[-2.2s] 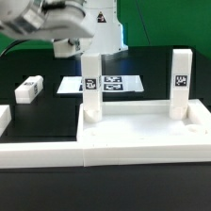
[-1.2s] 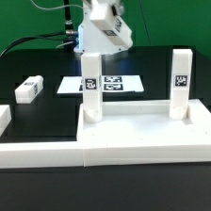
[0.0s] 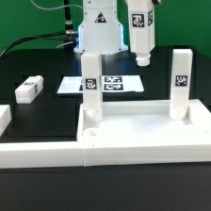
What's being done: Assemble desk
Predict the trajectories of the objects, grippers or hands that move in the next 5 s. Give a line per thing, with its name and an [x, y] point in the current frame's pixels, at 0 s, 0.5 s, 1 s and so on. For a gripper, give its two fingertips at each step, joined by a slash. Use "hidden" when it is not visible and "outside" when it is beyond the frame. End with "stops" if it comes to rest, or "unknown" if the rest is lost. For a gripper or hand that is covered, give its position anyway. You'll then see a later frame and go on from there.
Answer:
white desk leg: [141, 24] [162, 27] [182, 31] [179, 37] [179, 45] [190, 64] [193, 80] [202, 89] [203, 92] [202, 95] [194, 94]
white desk top: [145, 125] [145, 125] [145, 125] [145, 125] [145, 125] [145, 125] [145, 125] [145, 125] [145, 125] [145, 125] [138, 123]
gripper: [136, 3]/[153, 2] [171, 10]/[191, 12] [179, 9]/[199, 9] [158, 13]/[179, 12] [173, 25]/[194, 24] [173, 45]/[193, 45] [186, 60]/[206, 59] [194, 68]/outside [195, 73]/outside [194, 76]/outside [185, 73]/[204, 72]

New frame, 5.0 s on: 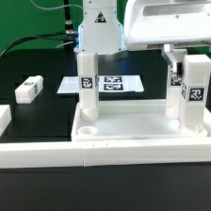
white desk leg: [194, 94] [190, 96] [188, 97] [188, 97] [188, 97] [188, 97] [189, 97] [193, 97] [199, 97] [201, 98] [197, 98]
white desk top: [138, 123] [138, 123] [138, 123] [138, 123] [138, 123] [138, 123] [138, 123] [140, 123] [145, 123] [145, 124] [144, 125]
gripper: [185, 73]/[204, 72] [174, 75]/outside [173, 75]/outside [169, 56]/outside [156, 50]/[204, 49] [166, 62]/outside [177, 73]/outside [186, 73]/outside [190, 72]/[208, 73] [196, 71]/[205, 73] [189, 73]/outside

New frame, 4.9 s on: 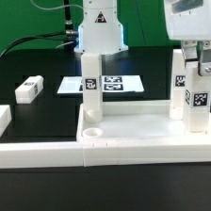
white desk leg: [197, 98] [197, 98] [197, 98] [197, 98] [195, 98] [195, 99] [196, 99] [195, 99] [193, 99] [194, 99] [197, 100]
gripper: [191, 71]/[209, 74] [188, 81]/outside [174, 82]/outside [188, 81]/[208, 80] [188, 79]/[206, 81] [195, 77]/[203, 81] [173, 82]/[209, 84] [172, 83]/outside [178, 86]/[209, 84] [182, 85]/[202, 86] [191, 83]/[197, 88]

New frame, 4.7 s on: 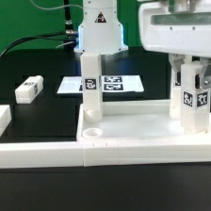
white desk leg: [196, 99] [197, 100] [198, 100] [198, 100] [198, 100] [198, 101] [198, 101] [198, 101] [198, 101] [198, 101] [189, 101]
white desk top: [144, 125] [144, 125] [144, 125] [144, 125] [144, 125] [144, 125] [144, 125] [144, 125] [144, 125] [144, 125] [137, 122]
gripper: [185, 83]/[200, 85] [192, 83]/[198, 88] [175, 83]/outside [178, 85]/outside [192, 86]/outside [193, 84]/[209, 87] [201, 84]/[206, 89] [182, 87]/outside [179, 88]/outside [186, 86]/outside [177, 86]/[198, 87]

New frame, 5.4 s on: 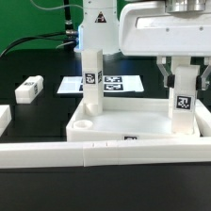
gripper: [175, 86]/[197, 88] [160, 45]/[208, 41] [155, 41]/[204, 37] [111, 29]/[154, 22] [71, 25]/[115, 20] [45, 39]/[84, 33] [23, 48]/[59, 41] [14, 67]/[45, 62] [12, 74]/[43, 69] [6, 88]/[34, 87] [15, 94]/[42, 93]

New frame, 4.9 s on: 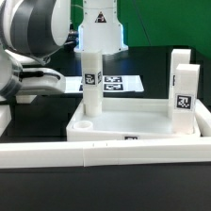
white desk leg: [29, 89] [33, 89] [33, 89] [30, 74] [27, 59] [20, 45] [46, 43] [56, 50] [72, 70] [75, 77] [74, 80]
gripper: [15, 94]/[42, 93] [22, 94]/[34, 94] [22, 94]/[34, 94] [20, 58]/[34, 57] [13, 57]/[28, 55] outside/[11, 36] [23, 19]/[43, 18] [43, 20]/[65, 19] [59, 42]/[79, 42] [65, 48]/[84, 48] [67, 56]/[85, 57]

